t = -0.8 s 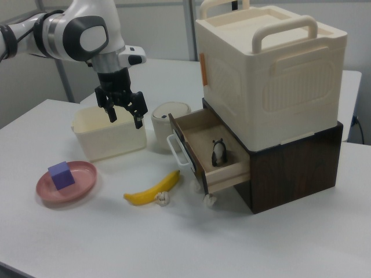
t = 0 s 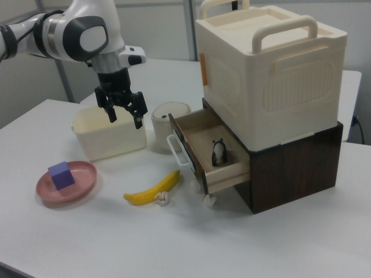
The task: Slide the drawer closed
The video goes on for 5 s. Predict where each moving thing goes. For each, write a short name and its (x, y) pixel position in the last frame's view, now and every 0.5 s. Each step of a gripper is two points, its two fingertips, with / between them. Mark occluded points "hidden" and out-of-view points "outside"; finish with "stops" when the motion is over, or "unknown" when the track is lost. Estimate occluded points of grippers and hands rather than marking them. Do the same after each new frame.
wooden drawer with white handle: (213, 148) (213, 148) (213, 148) (215, 148) (221, 146) (226, 145) (243, 140) (256, 137) stops
black and white toy penguin: (219, 153) (219, 153) (219, 153) (221, 152) (226, 151) (232, 150) hidden hidden hidden hidden hidden
gripper: (139, 127)/(115, 121) (137, 129)/(118, 124) (130, 130)/(125, 128) (144, 136)/(144, 134) (166, 150)/(165, 149) (181, 152)/(181, 151) (209, 141)/(208, 140) (213, 140)/(212, 139) (172, 141)/(171, 140) (144, 134)/(134, 131) (151, 130)/(126, 126)

